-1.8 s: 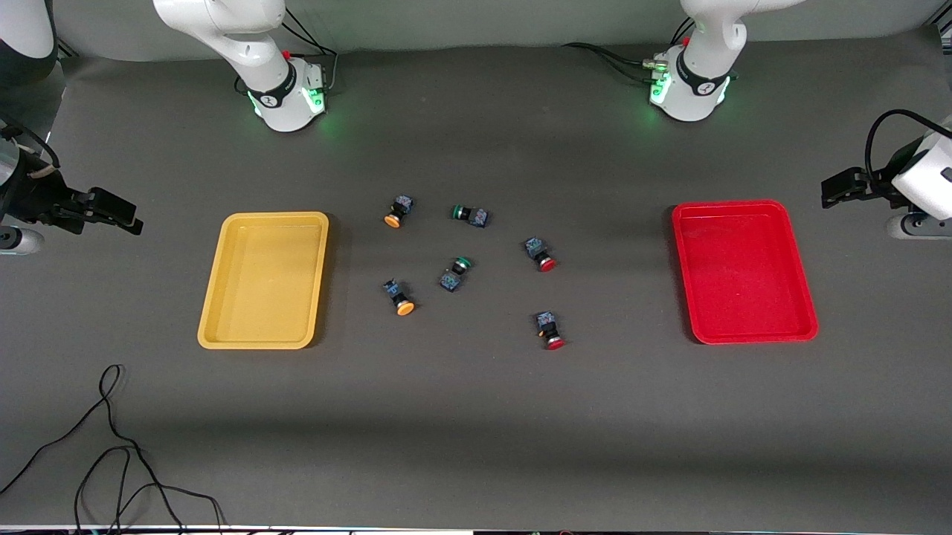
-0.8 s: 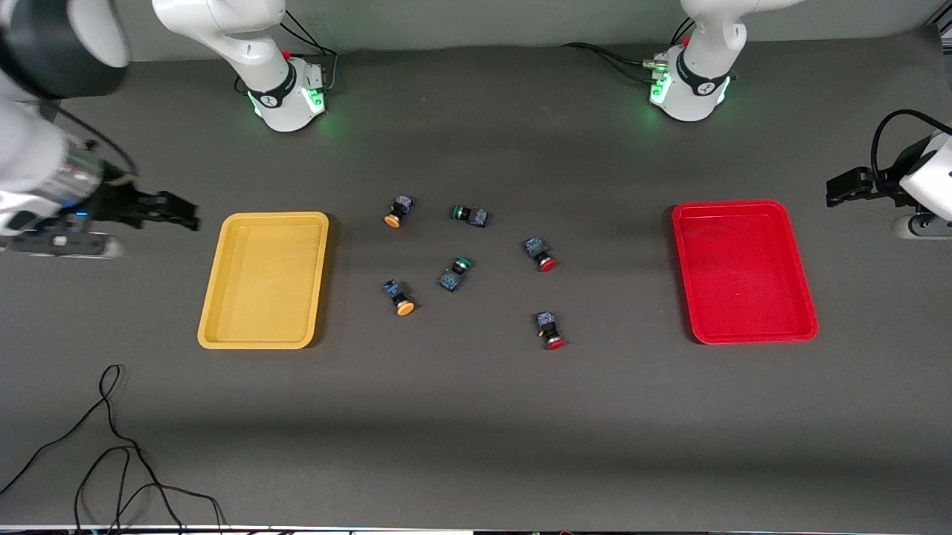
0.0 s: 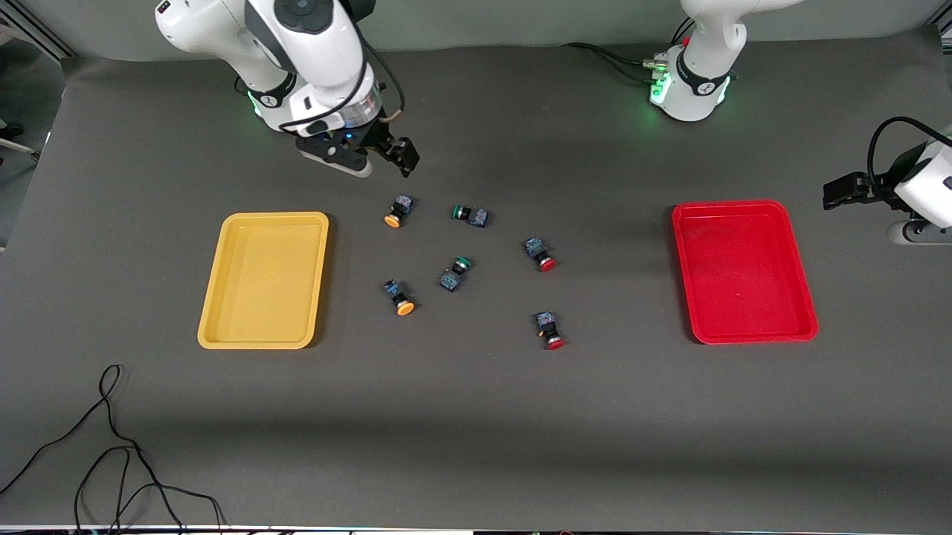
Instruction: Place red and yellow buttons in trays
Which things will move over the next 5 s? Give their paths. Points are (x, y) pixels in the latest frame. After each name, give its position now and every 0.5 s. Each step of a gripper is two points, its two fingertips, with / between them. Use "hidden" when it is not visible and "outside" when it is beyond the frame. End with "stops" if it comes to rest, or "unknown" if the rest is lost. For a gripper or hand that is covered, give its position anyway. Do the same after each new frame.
yellow push button: (399, 211) (399, 211) (399, 211) (400, 212) (401, 213) (402, 213) (386, 201) (300, 225) (236, 259) (236, 275) (247, 279)
red push button: (540, 254) (540, 254) (540, 254) (540, 254) (540, 254) (540, 254) (541, 253) (594, 243) (686, 234) (739, 231) (719, 230)
robot's left gripper: (828, 205)/(890, 204) (782, 208)/(839, 212) (669, 241)/(721, 241) (598, 266)/(643, 261) (543, 268)/(580, 255) (533, 267)/(566, 254) (539, 266)/(553, 259) (575, 261)/(591, 255) (706, 244)/(726, 242) (734, 245)/(750, 244) (717, 243)/(741, 243)
robot's right gripper: (365, 159)/(405, 174) (367, 164)/(404, 179) (372, 185)/(406, 198) (380, 203)/(411, 217) (387, 209)/(410, 219) (394, 212)/(408, 218) (384, 186)/(402, 193) (288, 231)/(309, 233) (212, 271)/(232, 270) (220, 281)/(239, 280) (224, 287)/(252, 285)

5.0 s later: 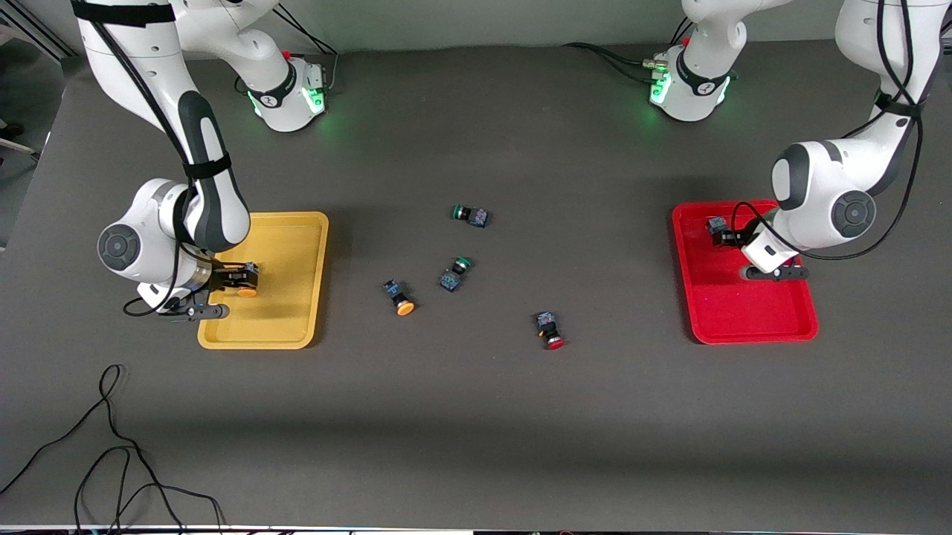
yellow push button: (399, 297) (399, 297) (399, 297) (399, 297) (399, 297) (399, 297) (392, 288) (380, 274) (350, 276) (320, 278) (290, 281)
red push button: (549, 330) (549, 330) (549, 330) (549, 330) (549, 330) (599, 309) (673, 288) (745, 274) stops
robot's left gripper: (717, 243)/(742, 243) (687, 266)/(733, 264) (560, 318)/(600, 303) (531, 334)/(566, 319) (541, 334)/(557, 327) (583, 322)/(600, 315) (688, 288)/(708, 285) (737, 274)/(755, 274) (737, 275)/(771, 274) (777, 256)/(828, 256) (797, 224)/(858, 225)
robot's right gripper: (224, 287)/(252, 286) (207, 289)/(248, 285) (258, 273)/(304, 271) (354, 289)/(398, 284) (369, 304)/(408, 297) (379, 306)/(412, 293) (396, 300)/(409, 296) (376, 273)/(392, 273) (289, 268)/(306, 270) (260, 276)/(274, 276) (279, 279)/(295, 279)

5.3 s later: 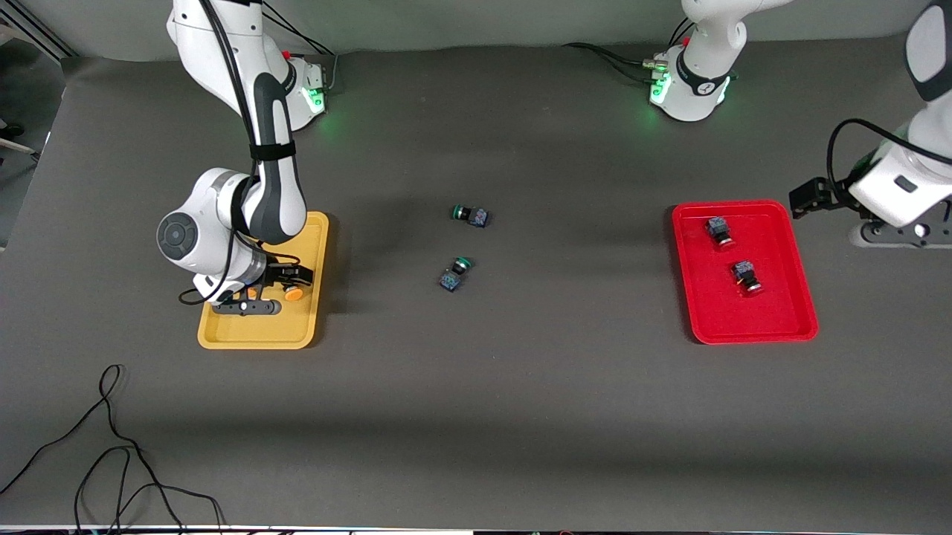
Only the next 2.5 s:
robot's right gripper: (273, 282)/(306, 282) (249, 274)/(292, 275) (219, 252)/(268, 252) (170, 252)/(221, 254) (121, 233)/(171, 233) (94, 220)/(145, 222)

